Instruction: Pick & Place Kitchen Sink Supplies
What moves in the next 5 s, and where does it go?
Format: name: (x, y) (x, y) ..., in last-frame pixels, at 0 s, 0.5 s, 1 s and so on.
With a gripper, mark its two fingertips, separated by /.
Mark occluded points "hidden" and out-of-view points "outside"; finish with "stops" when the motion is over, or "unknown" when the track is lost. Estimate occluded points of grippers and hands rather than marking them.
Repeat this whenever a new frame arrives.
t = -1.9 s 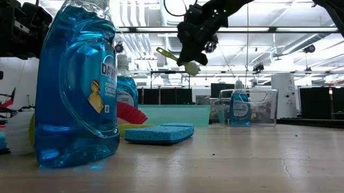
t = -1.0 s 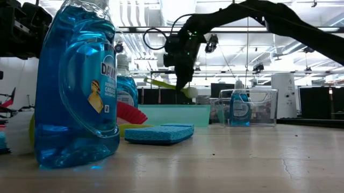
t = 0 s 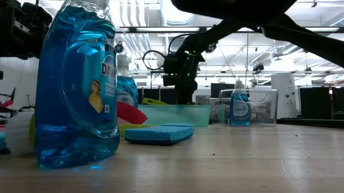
robot's right gripper: (177, 112)/(177, 112) (177, 113)/(176, 113) (174, 106)/(173, 106) (176, 115)/(176, 115) (174, 117)/(174, 117) (168, 109)/(168, 109) (166, 87)/(166, 87) (157, 66)/(157, 66) (156, 48)/(156, 48) (160, 41)/(160, 41) (162, 11)/(162, 11)

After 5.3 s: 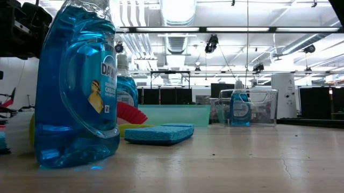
robot's right gripper: outside outside (180, 10)/(180, 10) (183, 49)/(183, 49) (173, 40)/(173, 40) (145, 29)/(149, 38) (119, 28)/(125, 41) (114, 44)/(119, 57) (119, 59)/(123, 70) (118, 65)/(122, 73) (115, 61)/(118, 66)

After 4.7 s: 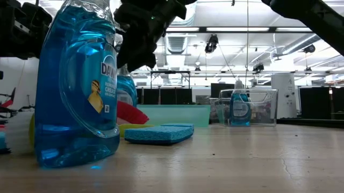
blue dish soap bottle: (121, 94) (119, 86) (136, 64) (175, 54) (195, 54) (212, 56) (219, 65) (226, 81) (224, 93) (223, 99) (222, 102)
robot's right gripper: (117, 66)/(121, 72) (118, 57)/(121, 63) (137, 38)/(140, 43) (172, 33)/(177, 36) (200, 38)/(207, 39) (206, 41)/(213, 41) (216, 50)/(223, 49) (220, 65)/(228, 65) (219, 77)/(226, 77) (219, 83)/(226, 84) (218, 86)/(225, 87)

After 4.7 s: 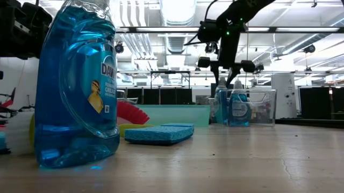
robot's right gripper: (217, 86)/(225, 86) (218, 86)/(225, 87) (215, 86)/(225, 87) (214, 79)/(225, 81) (206, 59)/(216, 63) (176, 26)/(184, 38) outside outside outside outside/(62, 2) outside

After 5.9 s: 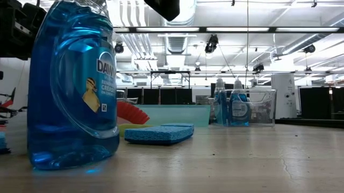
blue dish soap bottle: (74, 75) (67, 70) (105, 47) (144, 34) (175, 37) (202, 32) (227, 32) (244, 63) (235, 103) (232, 105) (232, 105)
robot's right gripper: outside outside outside outside (168, 5)/(173, 8) (199, 4)/(203, 6) (218, 6)/(222, 7) (236, 34)/(239, 34) (245, 55)/(245, 55) (238, 49)/(238, 49) (232, 62)/(234, 63)

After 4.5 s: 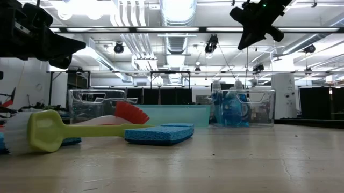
blue dish soap bottle: (232, 105) (232, 105) (232, 105) (232, 105) (232, 105) (233, 104) (229, 97) (225, 94) (225, 101) stops
robot's right gripper: (238, 49)/(238, 49) (232, 61)/(234, 61) (224, 75)/(235, 80) (226, 90)/(238, 93) (224, 93)/(235, 95) (226, 96)/(231, 97) (223, 81)/(228, 82) (216, 76)/(222, 77) (219, 84)/(225, 84) (219, 85)/(226, 85) (211, 68)/(222, 71)

